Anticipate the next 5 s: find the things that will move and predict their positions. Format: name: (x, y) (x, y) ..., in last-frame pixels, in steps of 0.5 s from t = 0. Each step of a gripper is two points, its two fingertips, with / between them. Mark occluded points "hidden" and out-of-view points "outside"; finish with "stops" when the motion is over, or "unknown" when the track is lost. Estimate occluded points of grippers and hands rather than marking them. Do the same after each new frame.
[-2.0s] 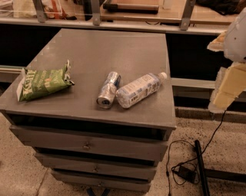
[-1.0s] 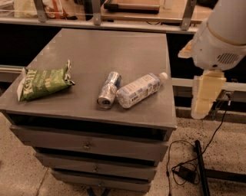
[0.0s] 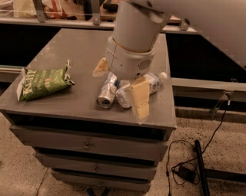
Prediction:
robot gripper: (93, 75)/(141, 122) (91, 71)/(141, 118) (87, 62)/(143, 107) (79, 56)/(137, 93) (70, 49)/(131, 80) (69, 51)/(126, 82) (70, 54)/(124, 87) (75, 58)/(128, 92) (79, 63)/(132, 97) (79, 68)/(133, 101) (82, 70)/(135, 103)

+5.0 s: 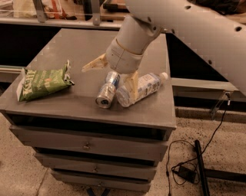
silver and blue Red Bull can: (108, 89) (107, 89) (107, 89) (107, 89) (108, 89) (108, 89) (108, 89) (108, 89) (108, 89) (106, 85) (103, 81)
clear plastic water bottle: (141, 89) (142, 85) (143, 82) (143, 82) (144, 81) (144, 80) stops
robot gripper: (82, 70)/(135, 103) (81, 70)/(133, 100) (76, 71)/(128, 98) (70, 73)/(124, 96) (70, 74)/(124, 94) (70, 74)/(124, 92) (75, 77)/(128, 92) (77, 82)/(129, 95) (78, 88)/(123, 99) (82, 86)/(118, 96) (86, 85)/(114, 93)

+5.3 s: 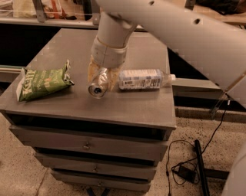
silver and blue Red Bull can: (101, 79) (96, 67) (91, 60) (89, 68) (90, 79) (95, 80) (97, 80) (98, 80) (99, 79) stops
robot gripper: (89, 84)/(110, 91) (82, 66)/(101, 80) (76, 52)/(93, 73) (79, 56)/(87, 79) (83, 65)/(85, 87) (90, 67)/(89, 86) (93, 68)/(91, 85) (94, 68)/(91, 84) (97, 67)/(91, 87) (111, 54)/(100, 97) (125, 46)/(111, 97)

